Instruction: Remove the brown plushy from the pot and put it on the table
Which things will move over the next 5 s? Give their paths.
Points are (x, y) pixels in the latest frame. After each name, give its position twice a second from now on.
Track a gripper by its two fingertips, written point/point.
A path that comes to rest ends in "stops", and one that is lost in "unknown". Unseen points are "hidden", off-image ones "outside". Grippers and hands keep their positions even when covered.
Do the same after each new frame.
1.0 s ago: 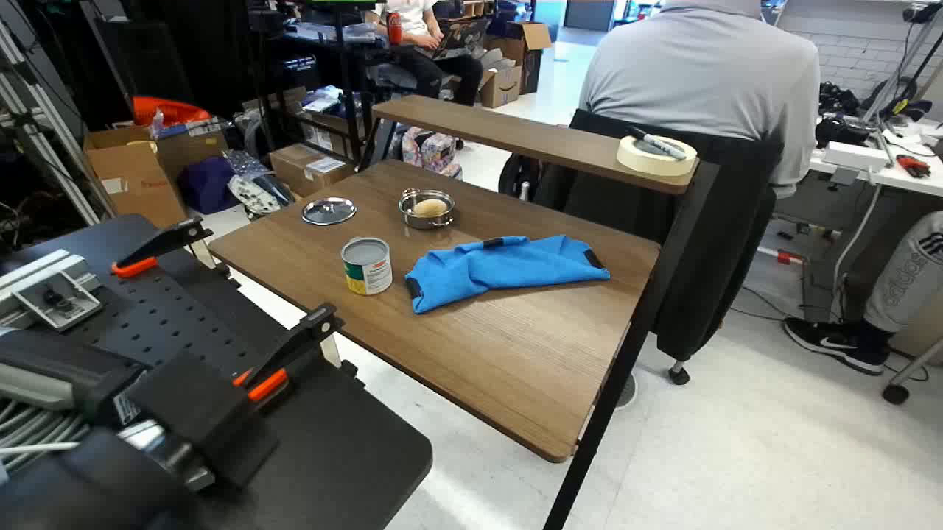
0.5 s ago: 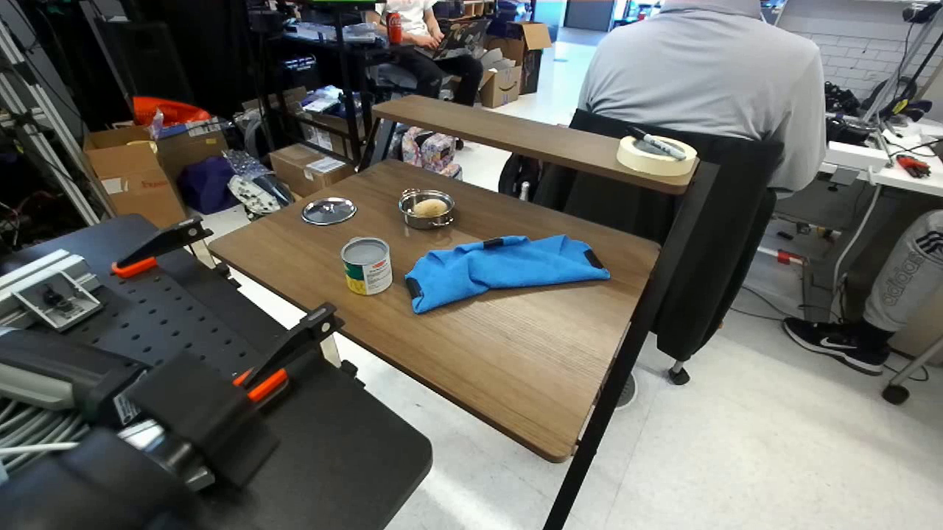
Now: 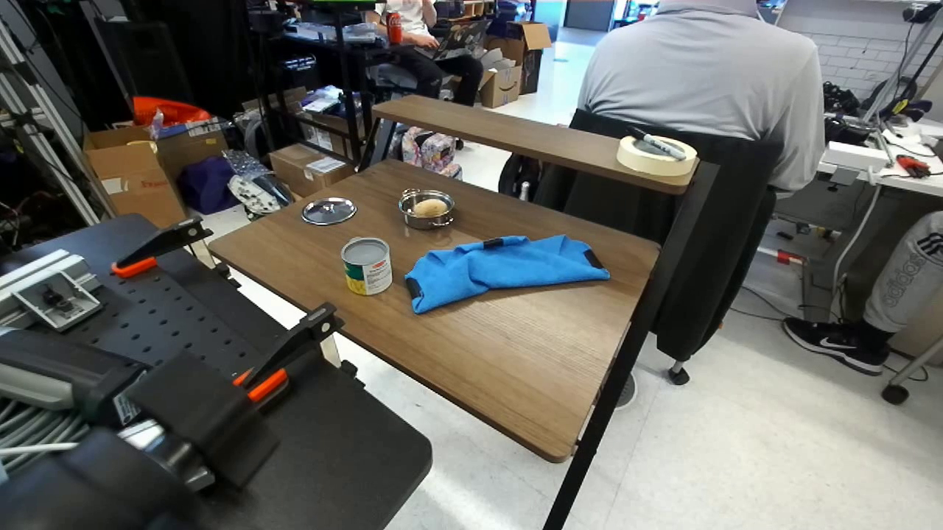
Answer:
brown plush toy: (429, 209) (429, 209) (429, 209) (429, 209) (429, 209) (429, 209) (430, 209) (431, 209) (434, 208) (437, 199) (424, 181)
gripper: outside (375, 57)/(335, 35) (406, 128)/(375, 108) (423, 168)/(394, 147) (433, 191)/(405, 171) (436, 204)/(408, 185) (436, 209)/(418, 197) (432, 209)/(430, 208) (434, 207)/(433, 206) (435, 198)/(434, 197) (423, 177)/(422, 177)

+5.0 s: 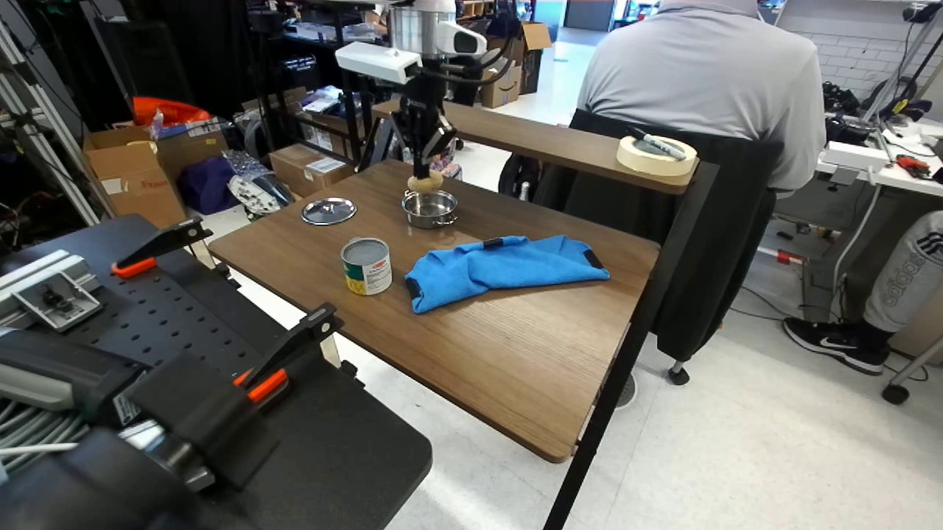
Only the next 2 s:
brown plush toy: (424, 181) (379, 181) (354, 178) (369, 179) (380, 187)
gripper: (423, 177)/(422, 177) (375, 177)/(374, 177) (353, 173)/(351, 173) (367, 174)/(366, 174) (378, 185)/(367, 183)

